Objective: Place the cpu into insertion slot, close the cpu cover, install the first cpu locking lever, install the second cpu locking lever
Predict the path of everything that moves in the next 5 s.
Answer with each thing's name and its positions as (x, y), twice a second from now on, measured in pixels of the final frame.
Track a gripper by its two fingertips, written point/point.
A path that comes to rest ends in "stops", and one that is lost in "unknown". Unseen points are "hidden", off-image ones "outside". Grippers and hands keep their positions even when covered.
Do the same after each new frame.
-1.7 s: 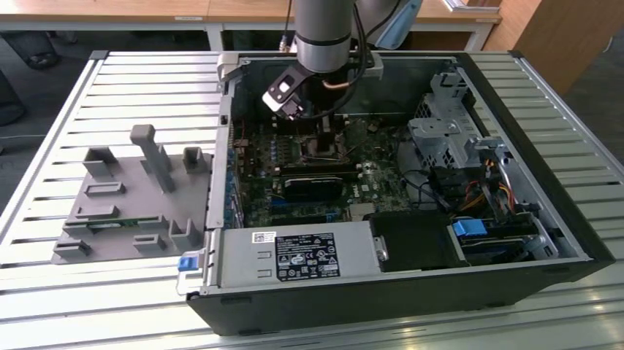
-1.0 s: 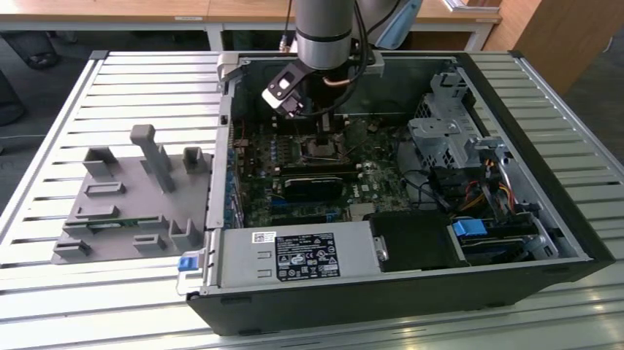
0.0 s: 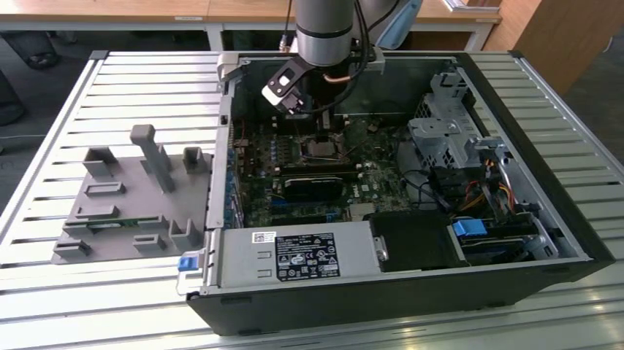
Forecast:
gripper: (326, 156)/(326, 156) (326, 155)/(326, 155) (326, 154)/(326, 154) (326, 152)/(326, 152) (326, 150)/(326, 150) (326, 148)/(326, 147) (327, 143)/(327, 143) (327, 135)/(327, 135) (327, 135)/(327, 135) (329, 137)/(329, 137) (339, 136)/(339, 136)

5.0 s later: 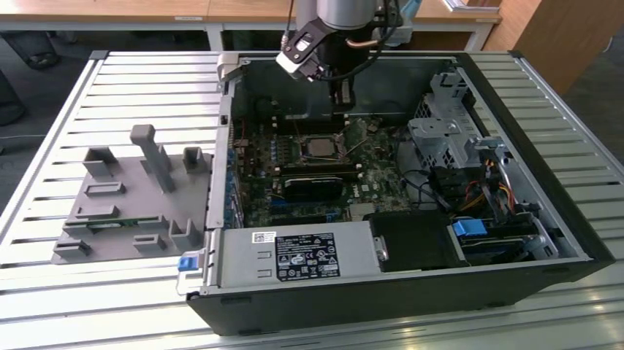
gripper: (339, 136)/(339, 136) (351, 136)/(351, 135) (356, 136)/(356, 136) (360, 137)/(360, 136) (364, 137)/(364, 136) (367, 137)/(366, 136) (369, 137)/(369, 136) (373, 137)/(373, 136) (378, 137)/(378, 136) stops

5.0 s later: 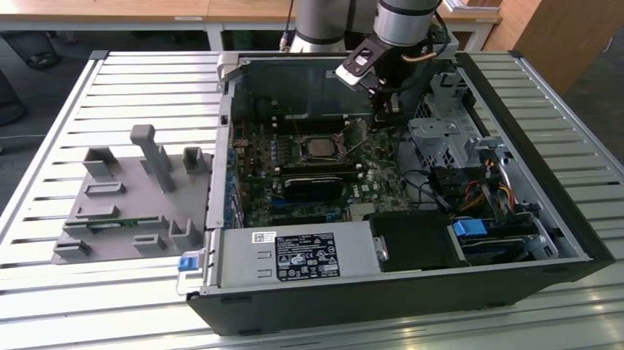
metal CPU socket cover: (355, 134) (355, 134) (354, 134) (353, 134) (352, 133) (351, 133) (349, 132) (347, 132) (345, 131) (342, 132) (340, 132)
gripper: (381, 139)/(381, 139) (380, 141)/(380, 141) (377, 142)/(377, 142) (373, 143)/(373, 143) (371, 143)/(371, 143) (369, 143)/(369, 143) (366, 144)/(366, 143) (363, 144)/(363, 144) (360, 144)/(360, 144) (356, 145)/(356, 145) (352, 146)/(352, 145)

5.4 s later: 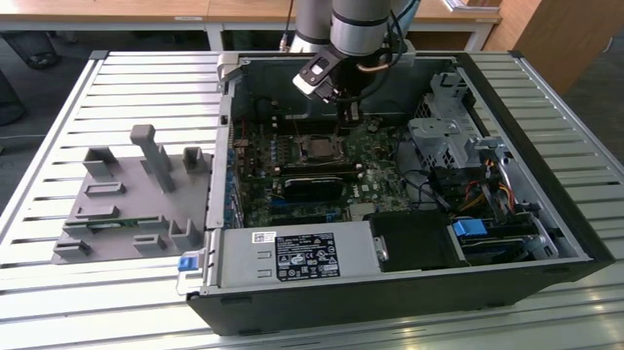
metal CPU socket cover: (337, 132) (331, 134) (325, 142) (322, 145) stops
gripper: (348, 148)/(348, 147) (341, 150)/(341, 150) (335, 152)/(334, 152) (330, 156)/(330, 155) (322, 157)/(322, 157) (318, 159)/(318, 159) stops

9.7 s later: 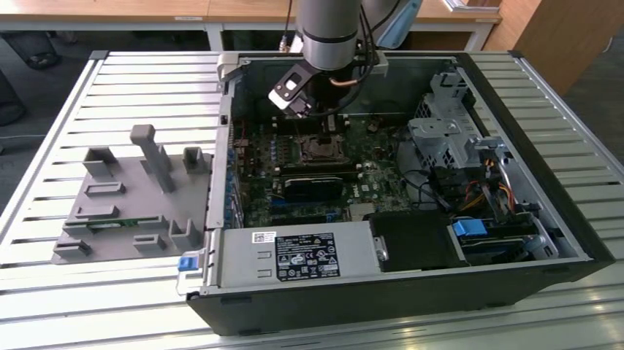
gripper: (328, 157)/(328, 157) (329, 157)/(329, 157) (329, 155)/(329, 155) (329, 150)/(329, 150) (330, 144)/(330, 143) (330, 136)/(330, 136) (330, 131)/(330, 131) stops

